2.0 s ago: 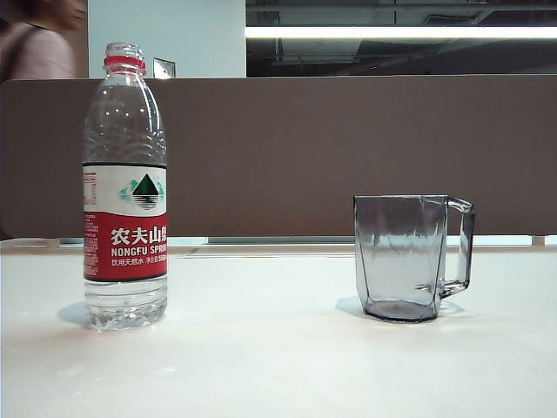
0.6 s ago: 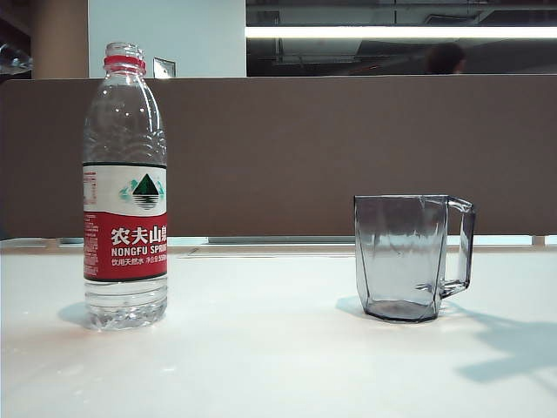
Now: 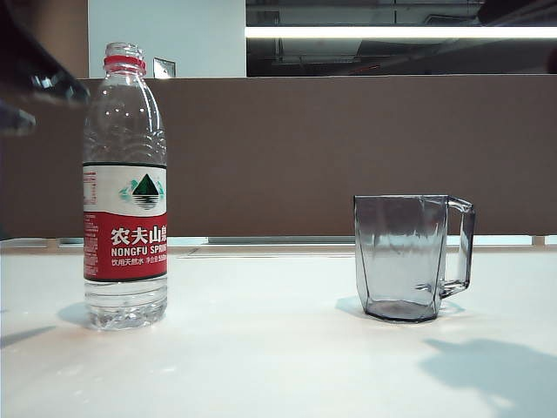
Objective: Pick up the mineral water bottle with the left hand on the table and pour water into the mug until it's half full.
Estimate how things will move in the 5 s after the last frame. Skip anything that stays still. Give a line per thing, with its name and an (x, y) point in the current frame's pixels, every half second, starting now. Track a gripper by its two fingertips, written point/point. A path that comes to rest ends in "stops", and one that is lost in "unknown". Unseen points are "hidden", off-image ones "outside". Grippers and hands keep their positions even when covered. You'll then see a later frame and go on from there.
clear water bottle with red label: (125, 193) (130, 192) (138, 192) (140, 192) (140, 192) (139, 193) (137, 193) (161, 186) (224, 170) (272, 177) (287, 185)
robot's left gripper: (21, 124)/(77, 96) (92, 185)/(142, 163) (124, 188)/(169, 165) (139, 207)/(185, 189) (151, 202)/(196, 184) (155, 199)/(192, 185) (159, 197)/(186, 187) (175, 185)/(204, 174) (232, 144)/(265, 150) (288, 166)/(319, 181) (289, 189)/(310, 220)
robot's right gripper: (477, 34)/(477, 34) (488, 42)/(488, 42) (487, 42)/(487, 42) (487, 42)/(487, 42) (487, 42)/(487, 42) (488, 42)/(488, 42) (488, 42)/(488, 42) (488, 40)/(488, 40) (493, 51)/(493, 51) stops

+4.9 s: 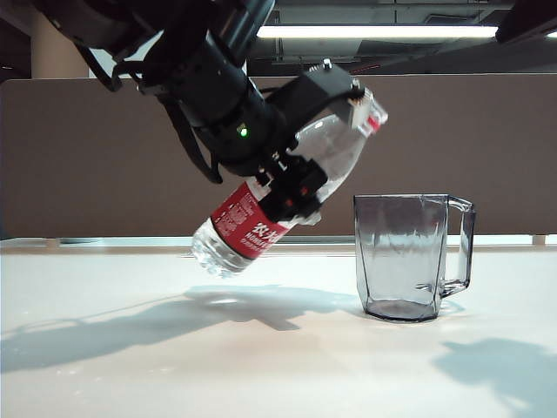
clear water bottle with red label: (286, 187) (291, 176) (294, 187) (296, 180) (295, 177) (295, 175) stops
robot's left gripper: (292, 186)/(315, 214) (290, 157)/(305, 192) (300, 179)/(303, 218) (300, 170)/(299, 210) (300, 169)/(297, 209) (302, 162)/(300, 202) (301, 162)/(298, 202) stops

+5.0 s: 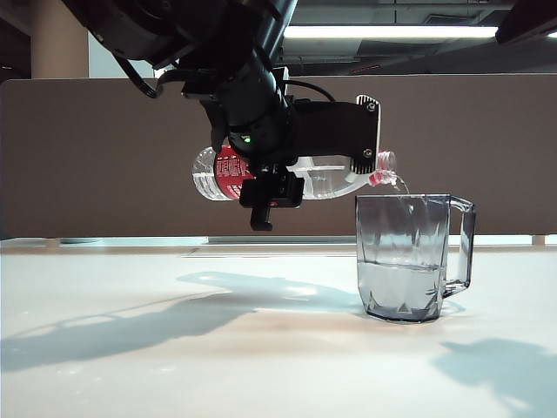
clear water bottle with red label: (292, 172) (292, 170) (292, 166) (291, 169) (297, 150) (245, 145) (204, 169) (181, 187) (157, 193) (132, 193) (133, 193)
robot's left gripper: (299, 161)/(294, 201) (298, 157)/(294, 197) (298, 155)/(294, 195) (297, 158)/(293, 198) (301, 142)/(310, 179) (251, 145)/(277, 165) (213, 172)/(243, 177) (192, 189)/(227, 189) (153, 192)/(193, 191) (131, 194)/(173, 193) (132, 194)/(174, 193)

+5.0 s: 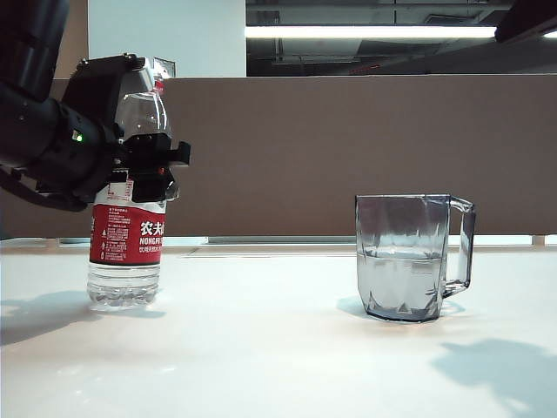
clear water bottle with red label: (132, 193) (158, 192) stops
robot's left gripper: (132, 194)/(174, 193) (138, 199)/(207, 195) (141, 179)/(207, 176) (126, 168)/(193, 165) (101, 146)/(169, 140) (93, 92)/(99, 91) (57, 51)/(61, 49) outside outside outside outside

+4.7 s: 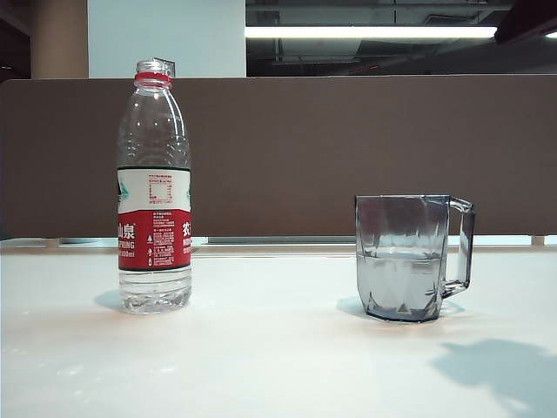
robot's right gripper: (493, 52)/(493, 52) (495, 57)/(495, 57) (495, 57)/(495, 57) (495, 57)/(495, 57) (495, 57)/(495, 57) (536, 94)/(536, 94) outside outside outside stops

